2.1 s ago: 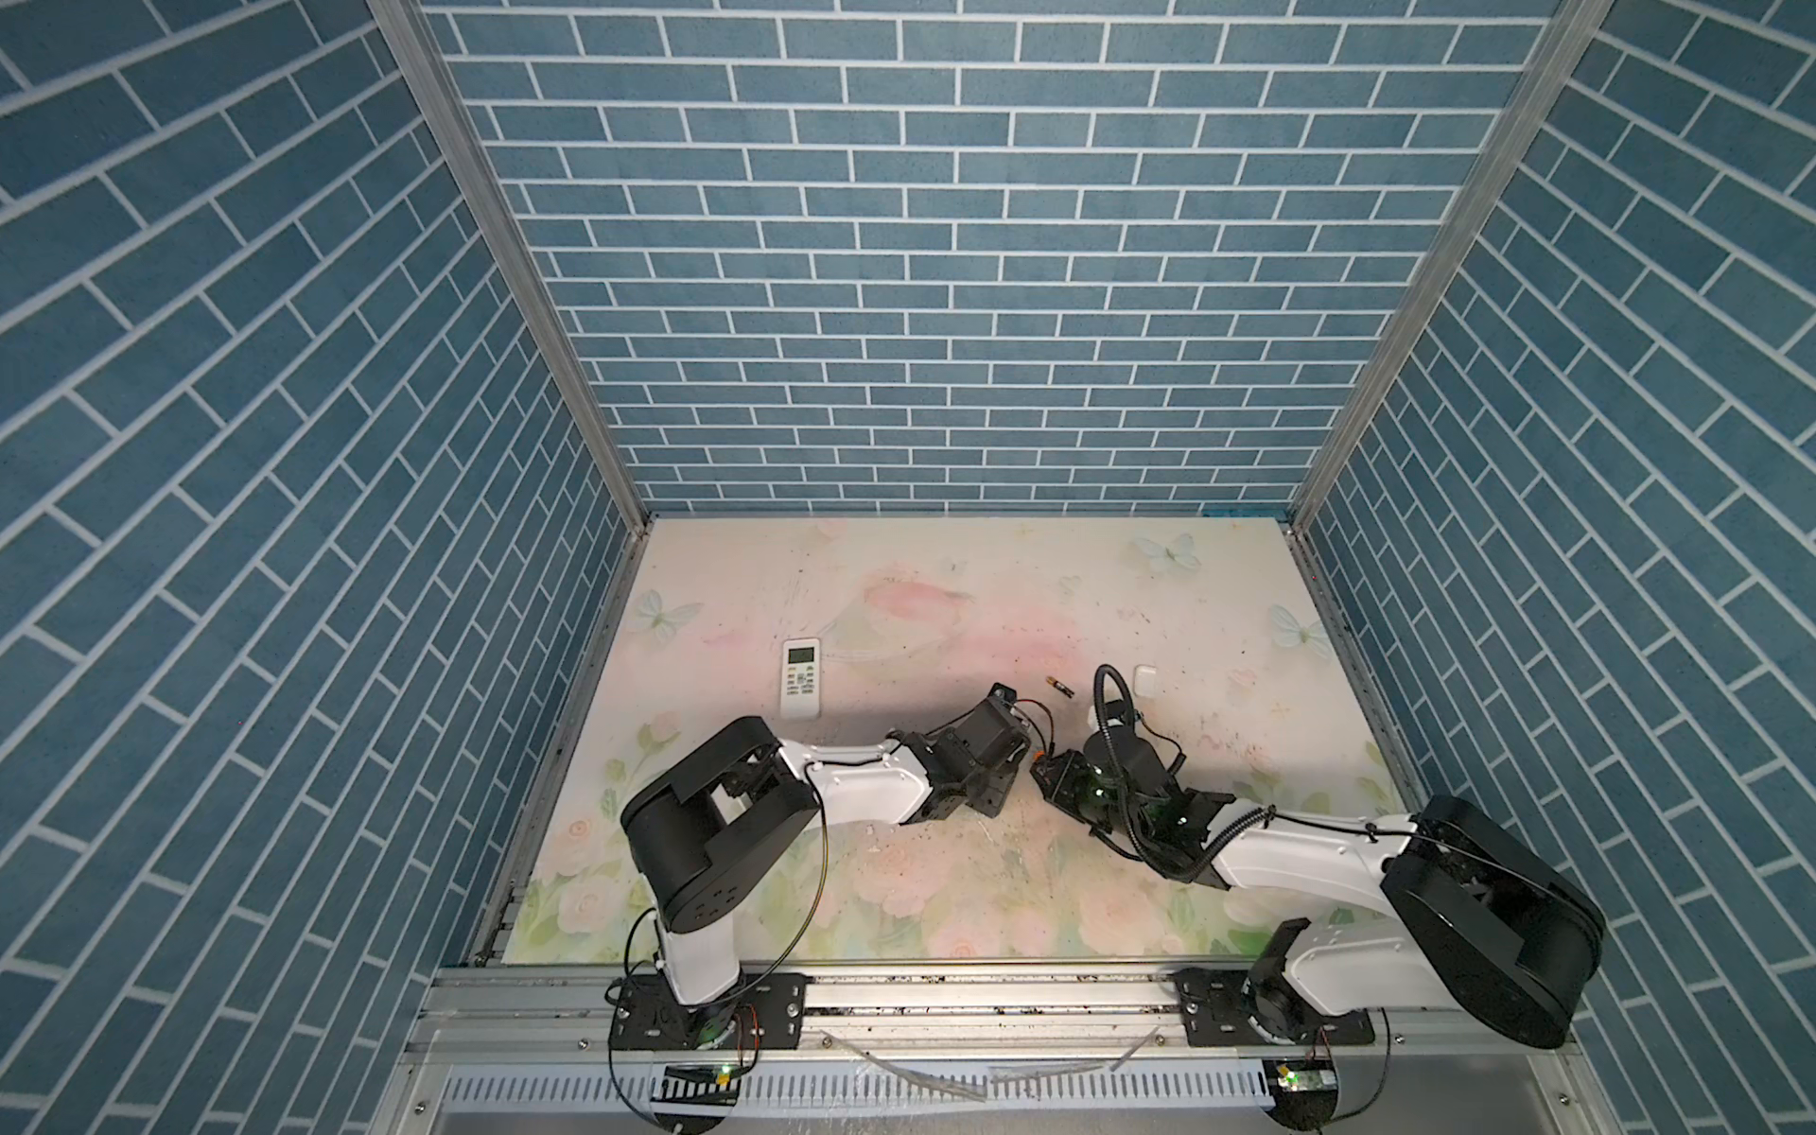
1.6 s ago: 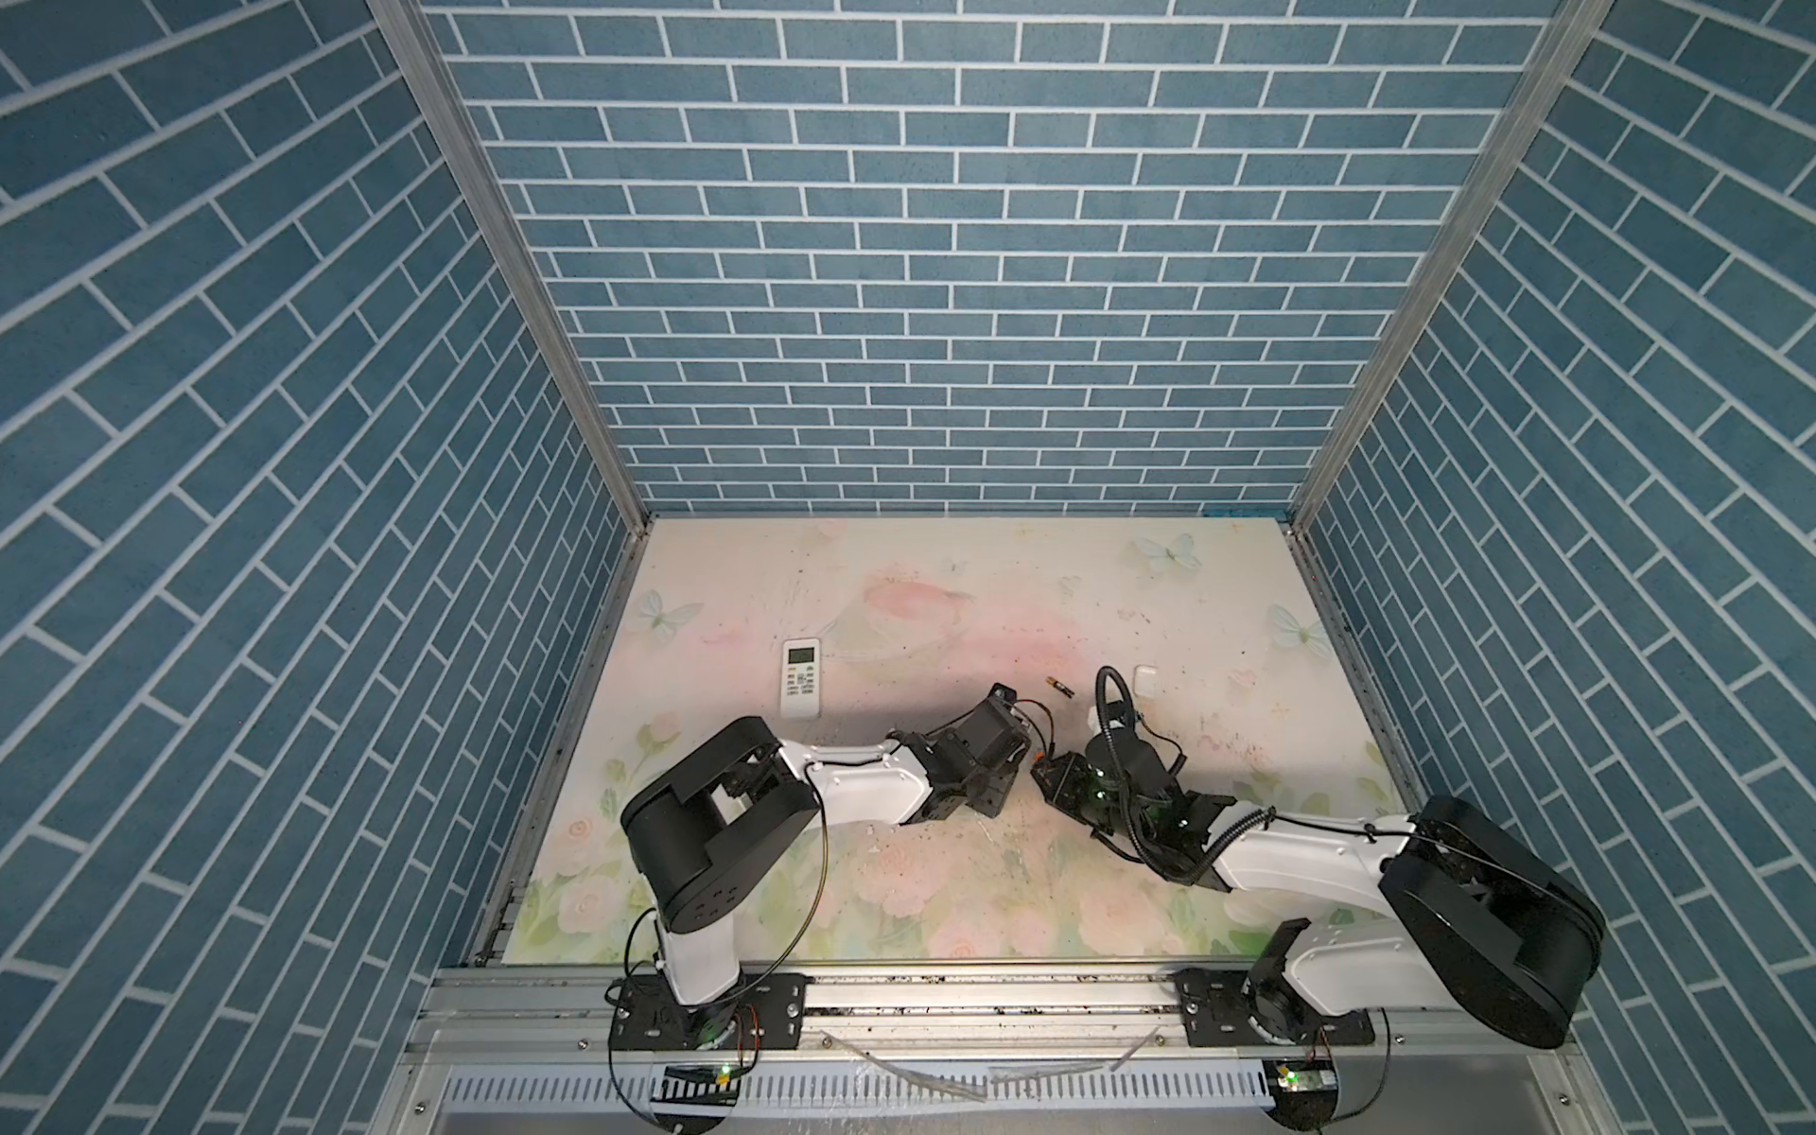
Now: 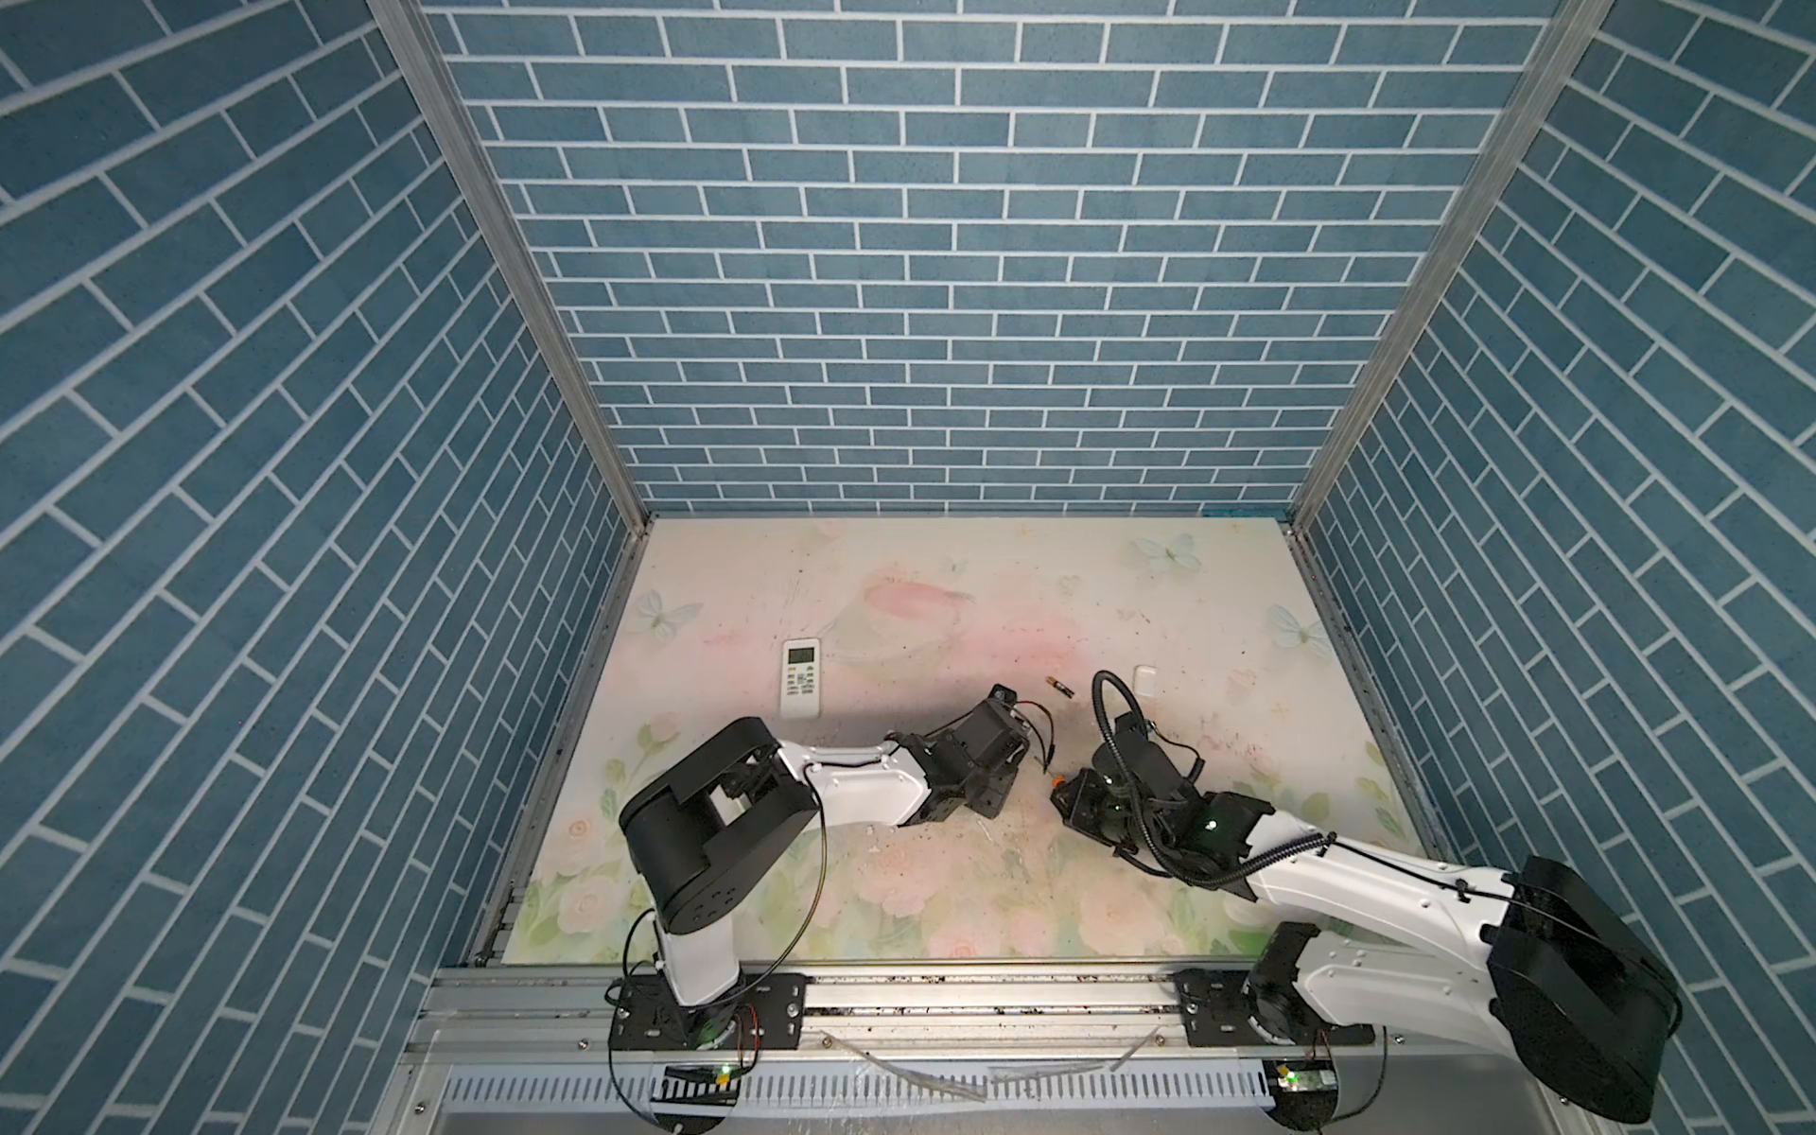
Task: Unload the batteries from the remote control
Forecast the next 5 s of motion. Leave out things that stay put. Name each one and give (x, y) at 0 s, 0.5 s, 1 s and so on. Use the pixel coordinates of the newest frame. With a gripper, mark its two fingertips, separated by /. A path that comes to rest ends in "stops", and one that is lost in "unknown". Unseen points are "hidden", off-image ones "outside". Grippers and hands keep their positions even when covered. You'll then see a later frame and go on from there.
robot's right gripper: (1055, 797)/(1064, 802) (1051, 782)/(1060, 787) (1045, 767)/(1054, 771) (1053, 768)/(1063, 773) (1052, 771)/(1061, 775) (1043, 752)/(1053, 756) (1030, 756)/(1039, 760) (1037, 767)/(1045, 772) (1029, 762)/(1037, 768) stops

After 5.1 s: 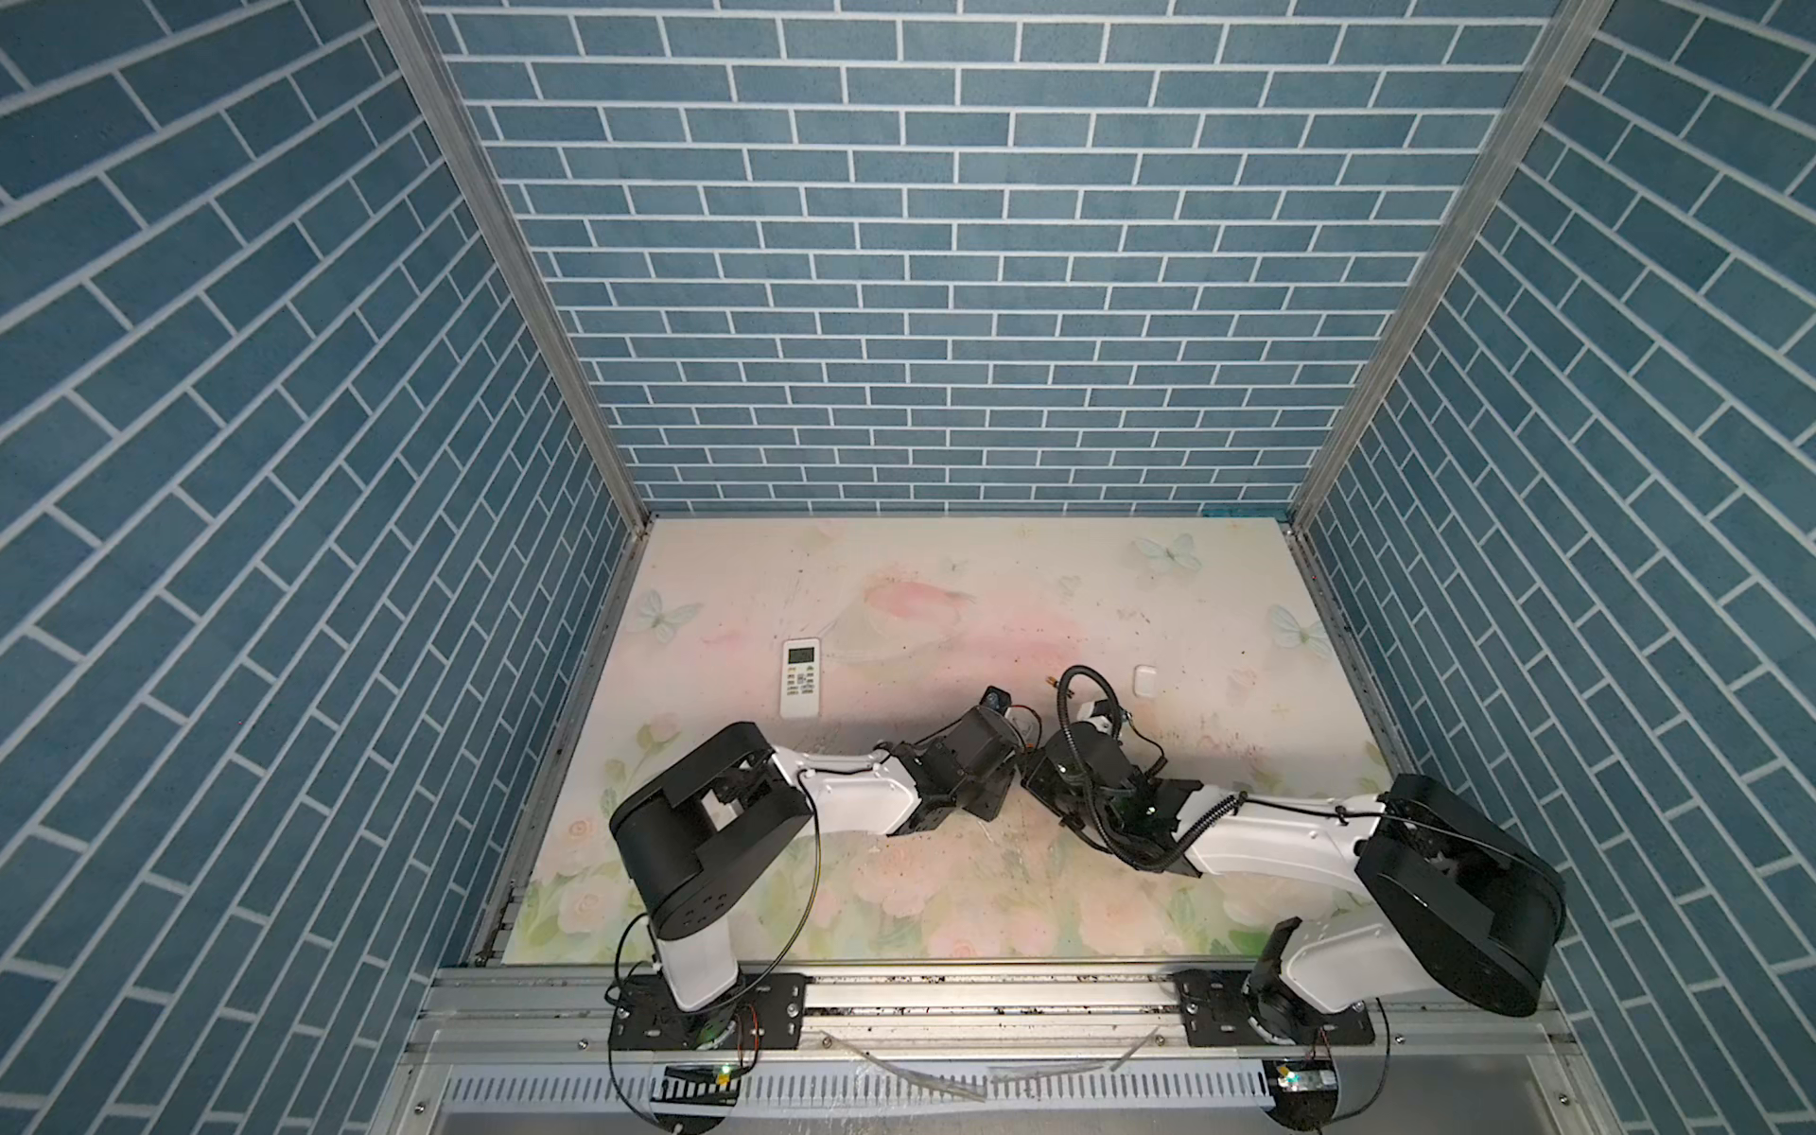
orange and black screwdriver: (1024, 760) (1044, 763) hidden hidden hidden (1099, 749) stops
robot's left gripper: (967, 772)/(1001, 789) (965, 773)/(1004, 793) (979, 759)/(1015, 783) (983, 744)/(1020, 768) (948, 759)/(991, 780) (918, 724)/(967, 737) (800, 705)/(862, 702) (777, 686)/(836, 686) (782, 674)/(833, 671) (786, 676)/(822, 673) (795, 682)/(830, 676)
robot's right gripper: (1022, 760)/(1030, 766) (1046, 761)/(1054, 768) (1109, 756)/(1119, 762) (1092, 724)/(1102, 728) (1083, 713)/(1093, 716) (1092, 748)/(1114, 754) (1090, 739)/(1127, 744) (1092, 695)/(1135, 699) (1098, 689)/(1140, 693) (1099, 689)/(1134, 692) (1085, 687)/(1112, 690)

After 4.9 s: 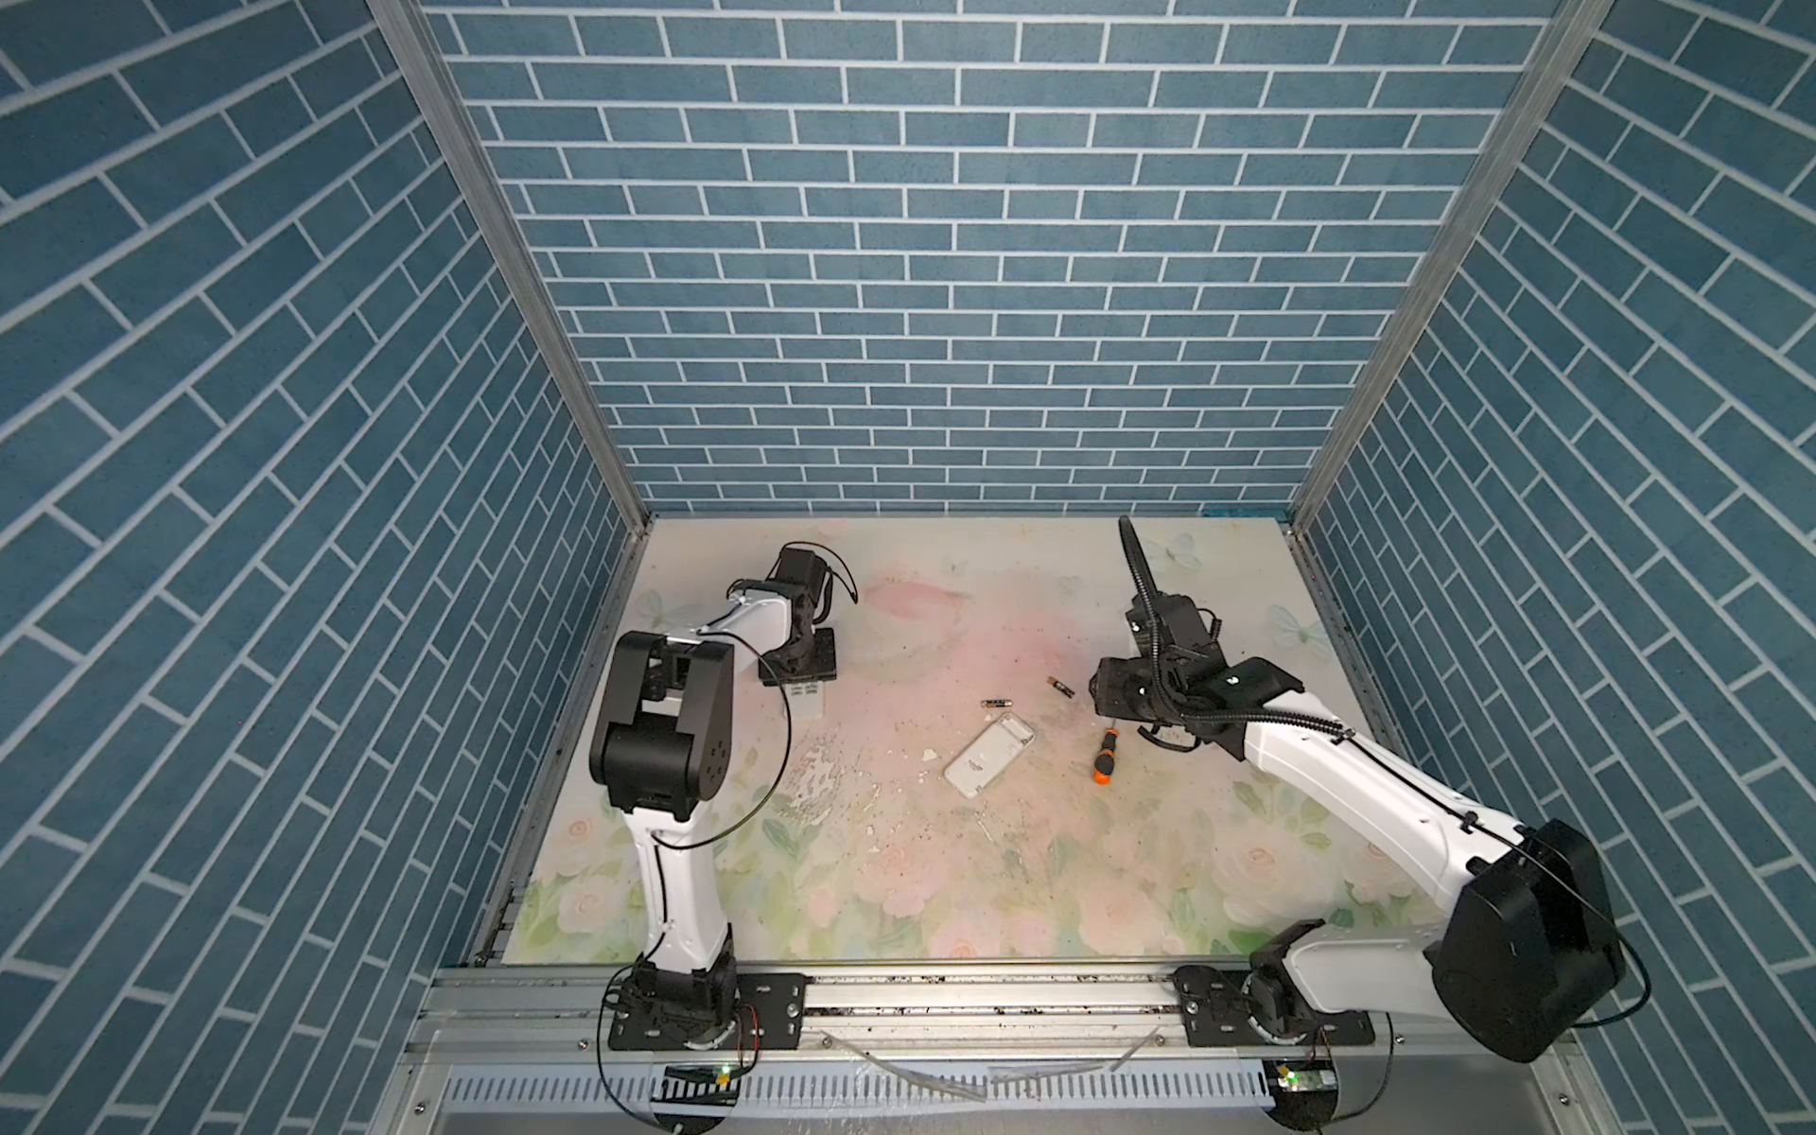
white remote with display: (803, 678) (826, 704) (863, 700) (891, 695) (900, 689) (906, 687) (919, 694) (904, 714) (888, 722) (889, 712) (892, 699)
robot's left gripper: (791, 677)/(826, 673) (814, 693)/(847, 680) (858, 696)/(887, 678) (881, 687)/(907, 669) (892, 677)/(917, 659) (885, 674)/(916, 651) (867, 654)/(900, 627) (880, 713)/(905, 686) (886, 716)/(899, 701) (893, 710)/(902, 697) (898, 691)/(906, 679)
robot's right gripper: (1090, 686)/(1121, 690) (1022, 718)/(1047, 717) (924, 710)/(948, 708) (901, 713)/(924, 711) (897, 705)/(905, 705) (901, 709)/(910, 708) (934, 731)/(943, 726) (933, 739)/(939, 730) (929, 738)/(934, 727) (932, 732)/(937, 722) (937, 713)/(942, 703)

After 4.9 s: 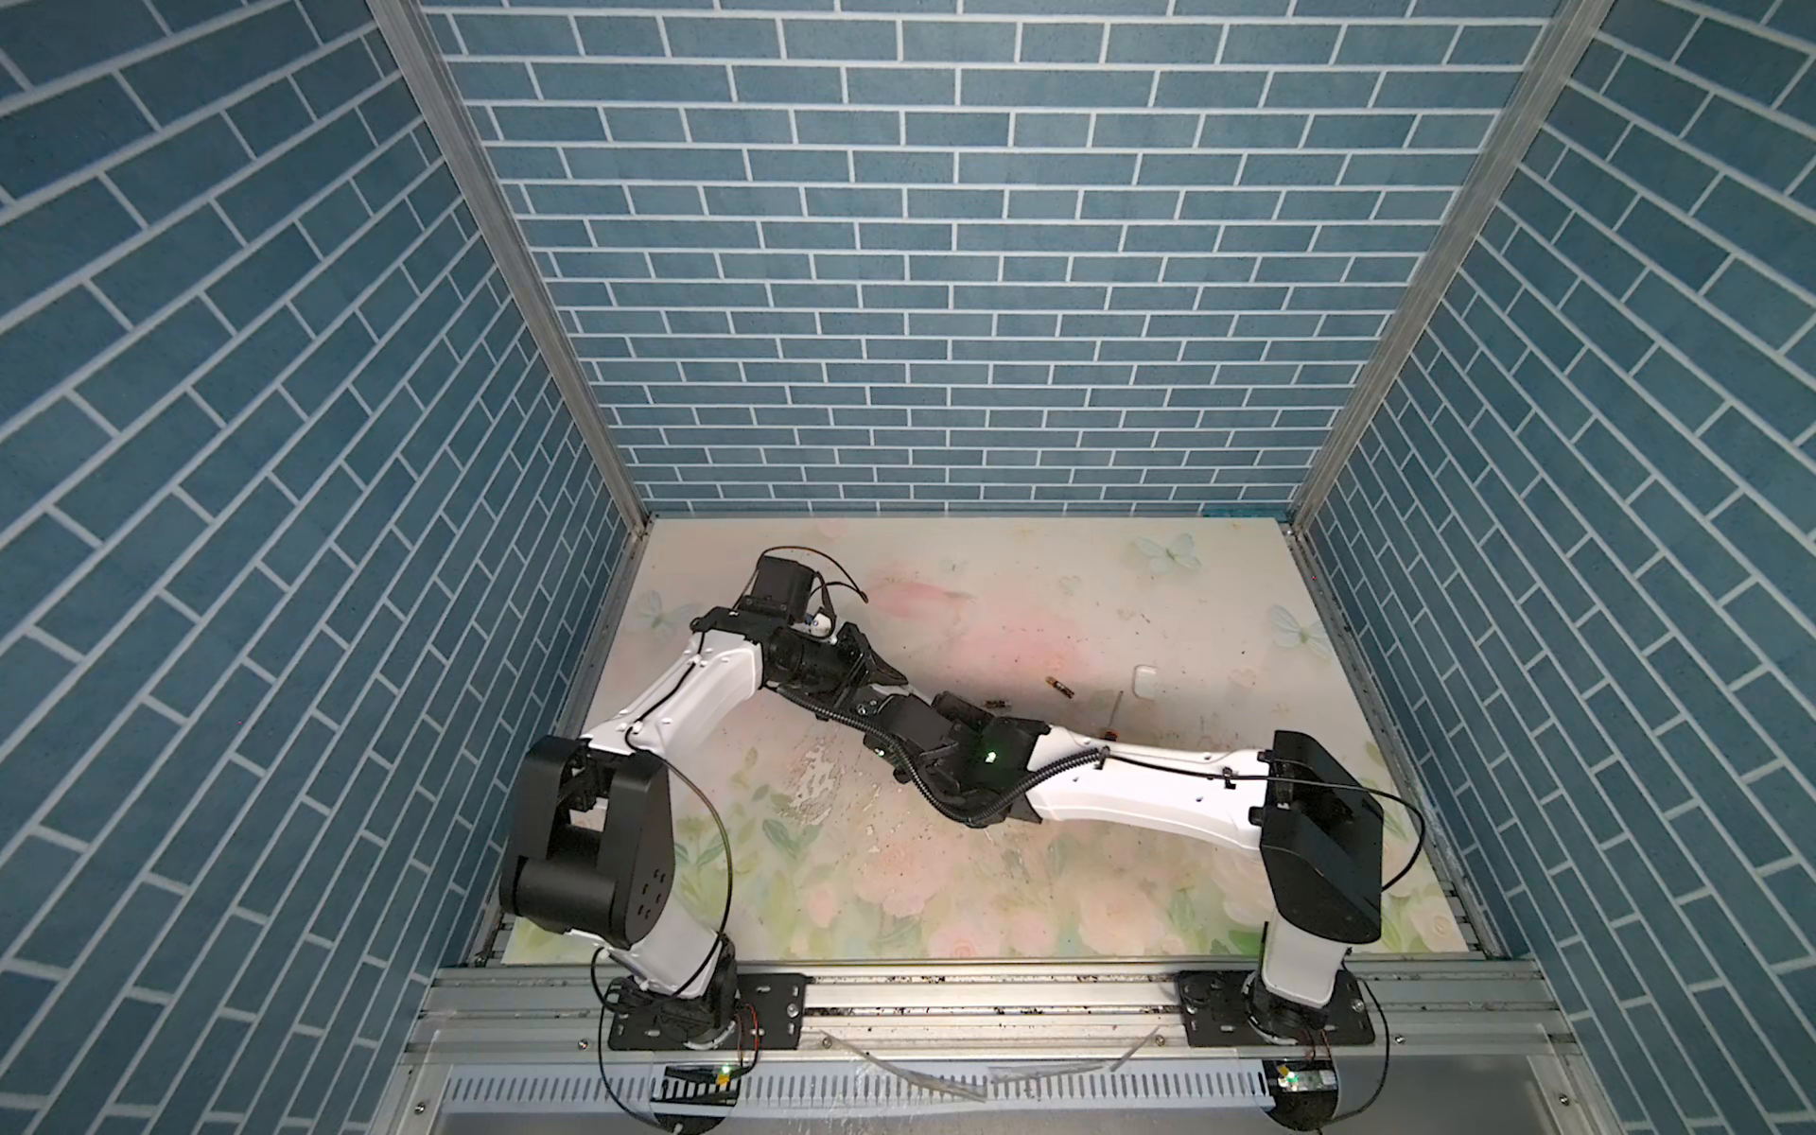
white remote with display: (891, 701) (897, 692) (902, 687) (899, 672) (905, 650) (905, 627) (905, 604) stops
robot's left gripper: (898, 694)/(906, 682) (899, 679)/(907, 669) (902, 673)/(908, 665) (888, 650)/(894, 642) (887, 633)/(891, 626) (884, 589)/(883, 583) stops
robot's right gripper: (937, 716)/(942, 706) (933, 707)/(942, 686) (926, 710)/(942, 674) (940, 692)/(962, 653) (975, 669)/(1014, 644) (988, 629)/(1025, 635) (955, 620)/(989, 630) (954, 600)/(987, 611) (940, 576)/(973, 588) (932, 586)/(961, 598) (930, 591)/(949, 600)

